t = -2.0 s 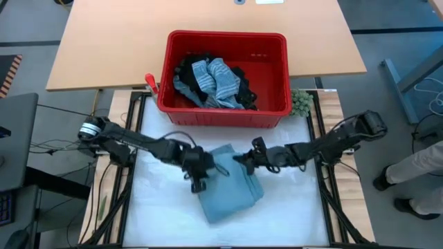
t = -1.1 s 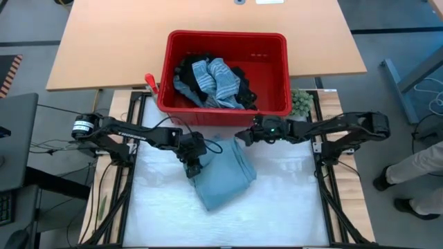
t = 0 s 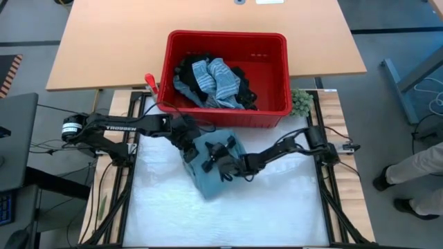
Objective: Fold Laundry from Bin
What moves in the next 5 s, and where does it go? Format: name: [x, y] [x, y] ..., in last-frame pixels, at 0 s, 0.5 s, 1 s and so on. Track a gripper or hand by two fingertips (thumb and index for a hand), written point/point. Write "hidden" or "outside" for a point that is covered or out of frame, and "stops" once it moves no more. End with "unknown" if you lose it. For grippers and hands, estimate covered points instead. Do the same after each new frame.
folded light blue jeans: [214, 163] [214, 160] [212, 177] [216, 191] [218, 193] [217, 191] stops
robot's left gripper: [198, 152]/[199, 153] [191, 144]/[193, 150] [191, 161]/[193, 165] [197, 170]/[198, 172] [204, 203]/[204, 204] [204, 207]/[204, 207] [205, 203]/[205, 203] [207, 189]/[207, 189] [214, 165]/[215, 166] [212, 178]/[213, 182] [206, 167]/[208, 171]
robot's right gripper: [206, 141]/[206, 141] [204, 139]/[204, 139] [197, 168]/[197, 168] [200, 173]/[200, 173] [206, 177]/[206, 177] [203, 167]/[203, 167] [207, 172]/[207, 172] [223, 198]/[223, 198] [219, 196]/[219, 196] [228, 168]/[228, 168] [230, 112]/[230, 110]

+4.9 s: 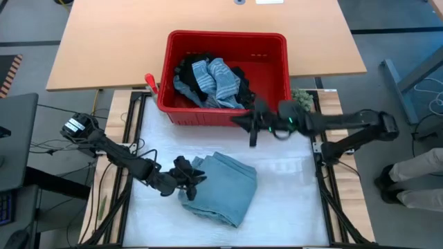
blue striped shorts: [213, 85] [213, 85] [213, 86] [226, 86] [226, 85] [226, 85] [229, 81] [246, 59] [255, 78] stops
black boxer briefs: [194, 73] [194, 73] [194, 73] [203, 71] [202, 72] [202, 72] [203, 70] [207, 60] stops
human hand: outside outside [232, 246]/[236, 232] [262, 225]/[270, 209] [261, 243]/[274, 228] [259, 241]/[270, 225] [267, 239]/[274, 224] [309, 242]/[311, 228] [275, 242]/[285, 228] [260, 244]/[269, 230] [248, 237]/[254, 224]
robot's left gripper: [206, 173]/[207, 177] [209, 156]/[211, 158] [209, 154]/[211, 157] [203, 154]/[205, 157] [198, 143]/[200, 146] [198, 140]/[200, 143] [198, 139]/[200, 142] [198, 136]/[201, 139] [198, 136]/[201, 139] [198, 139]/[201, 141] [198, 140]/[200, 143]
robot's right gripper: [230, 120]/[231, 118] [216, 90]/[216, 85] [208, 94]/[212, 85] [247, 73]/[250, 70] [238, 65]/[243, 62] [231, 87]/[237, 80] [239, 72]/[239, 71] [268, 16]/[268, 16] [249, 55]/[249, 55] [238, 71]/[241, 66] [214, 100]/[214, 90]

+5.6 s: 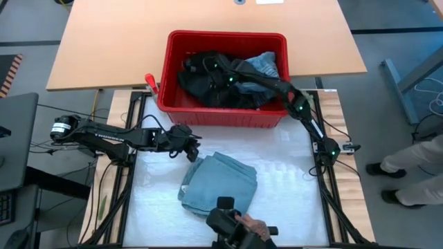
dark blue jeans: [219, 88] [219, 88] [219, 88] [219, 88] [218, 85] [264, 85] [309, 84] [275, 120] [253, 134] [246, 136] [246, 136]
black boxer briefs: [208, 63] [208, 63] [208, 63] [208, 63] [208, 62] hidden hidden [273, 127] [268, 128] [264, 129] [264, 129]
human hand: [233, 229]/[236, 216] [259, 232]/[264, 221] [239, 241]/[245, 228] [234, 232]/[237, 218] [239, 239]/[242, 228] outside outside outside outside outside outside
robot's left gripper: [198, 141]/[200, 144] [197, 133]/[200, 135] [199, 132]/[202, 134] [200, 138]/[203, 140] [201, 142]/[203, 145] [205, 138]/[207, 140] [216, 127]/[217, 131] [228, 125]/[229, 131] [236, 134]/[238, 140] [221, 163]/[220, 169] [220, 149]/[217, 159]
robot's right gripper: [218, 86]/[218, 86] [228, 29]/[228, 29] [219, 87]/[221, 80] [216, 99]/[218, 90] [218, 80]/[218, 79] [236, 17]/[237, 16] outside [275, 76]/[275, 76] [230, 132]/[230, 132] [221, 138]/[221, 137] [222, 137]/[222, 137]

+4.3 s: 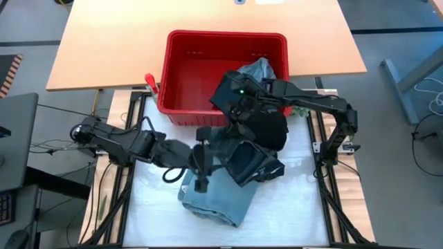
dark blue jeans: [246, 136] [246, 136] [246, 136] [247, 136] [247, 134] [242, 135] [238, 138] [235, 142] [232, 146] [231, 147] [230, 148]
black boxer briefs: [264, 129] [264, 129] [264, 129] [264, 129] [264, 129] [258, 131] [251, 136] [247, 142] [243, 148] [241, 151] [241, 154]
robot's left gripper: [229, 158]/[229, 164] [218, 155]/[216, 164] [224, 142]/[221, 153] [225, 147]/[225, 149] [223, 148]/[223, 148] [214, 130]/[214, 130] [205, 122]/[205, 123] [200, 133]/[200, 133] [195, 158]/[195, 158] [192, 165]/[192, 165] [190, 168]/[190, 168]
robot's right gripper: [224, 139]/[224, 139] [222, 137]/[222, 137] [222, 137]/[221, 136] [222, 138]/[222, 137] [234, 127]/[233, 125] [277, 130]/[274, 125] [281, 166]/[280, 161] [271, 182]/[271, 176] [266, 199]/[266, 192] [262, 196]/[260, 188] [256, 197]/[255, 190]

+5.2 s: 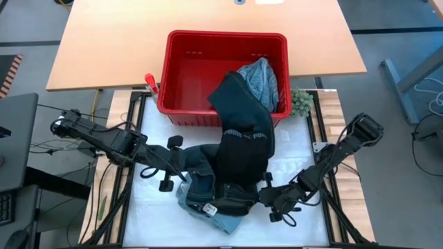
dark blue jeans: [230, 151] [219, 123] [232, 93] [255, 97] [262, 161] [245, 173] [239, 173] [234, 174] [229, 174] [226, 175] [225, 176]
black boxer briefs: [242, 156] [246, 138] [208, 38] hidden [196, 84] stops
robot's left gripper: [191, 170]/[191, 170] [193, 91]/[193, 92] [143, 51]/[143, 51] [127, 56]/[127, 56] [129, 177]/[129, 177] [202, 159]/[202, 159] [193, 179]/[193, 179] [182, 197]/[182, 197] [181, 206]/[181, 206] [157, 204]/[156, 214] [140, 199]/[136, 209]
robot's right gripper: [253, 201]/[253, 200] [261, 141]/[261, 140] [348, 86]/[348, 84] [418, 59]/[419, 56] outside [306, 141]/[303, 138] [284, 166]/[284, 164] [295, 202]/[295, 195] [282, 228]/[277, 219] [289, 245]/[284, 237] [281, 247]/[277, 238]

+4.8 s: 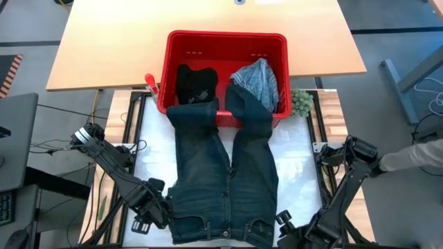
dark blue jeans: [225, 176] [225, 176] [225, 176] [225, 176] [225, 176] [225, 176] [226, 178] [220, 150] [213, 116] [215, 128] [216, 131]
robot's left gripper: [152, 206]/[148, 217] [160, 210]/[155, 220] [172, 215]/[166, 222] [173, 221]/[166, 227] [182, 222]/[175, 226] [181, 225]/[174, 230] [180, 232]/[180, 233] [188, 202]/[188, 202] [161, 98]/[161, 98] [195, 131]/[195, 131] [205, 137]/[205, 137]
robot's right gripper: [286, 246]/[281, 237] outside/[275, 241] outside/[272, 241] outside/[273, 241] outside/[269, 248] [275, 247]/[270, 239] [268, 244]/[268, 242] [265, 221]/[264, 219] [254, 96]/[254, 95] [227, 123]/[227, 123] [222, 126]/[222, 125]

